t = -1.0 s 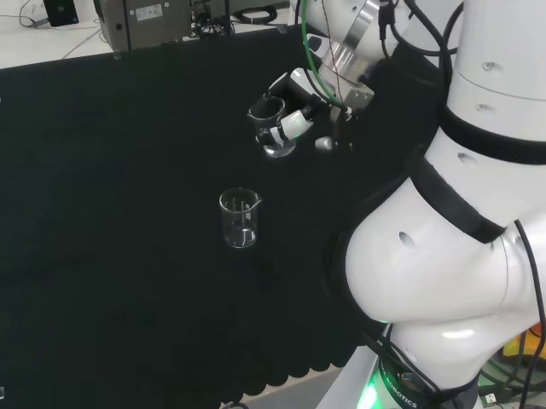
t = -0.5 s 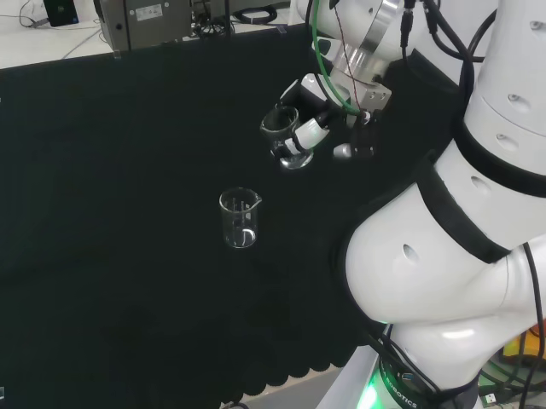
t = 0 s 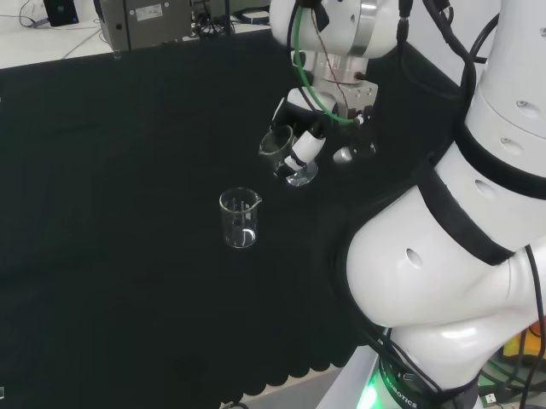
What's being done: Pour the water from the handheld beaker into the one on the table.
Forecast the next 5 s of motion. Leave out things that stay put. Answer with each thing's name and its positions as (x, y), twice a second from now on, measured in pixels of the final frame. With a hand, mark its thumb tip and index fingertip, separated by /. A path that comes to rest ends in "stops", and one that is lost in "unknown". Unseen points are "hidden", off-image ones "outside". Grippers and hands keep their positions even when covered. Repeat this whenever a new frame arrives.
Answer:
clear glass beaker with water: (288, 157) (288, 168) (271, 151) (271, 154) (283, 176) (280, 179) (277, 181) (273, 181) (270, 181) (268, 180) hidden
white and black robot hand: (279, 173)/(272, 138) (282, 186)/(269, 151) (267, 170)/(252, 135) (268, 175)/(250, 139) (280, 197)/(262, 162) (279, 199)/(260, 165) (277, 200)/(257, 167) (273, 201)/(254, 169) (270, 202)/(251, 171) stops

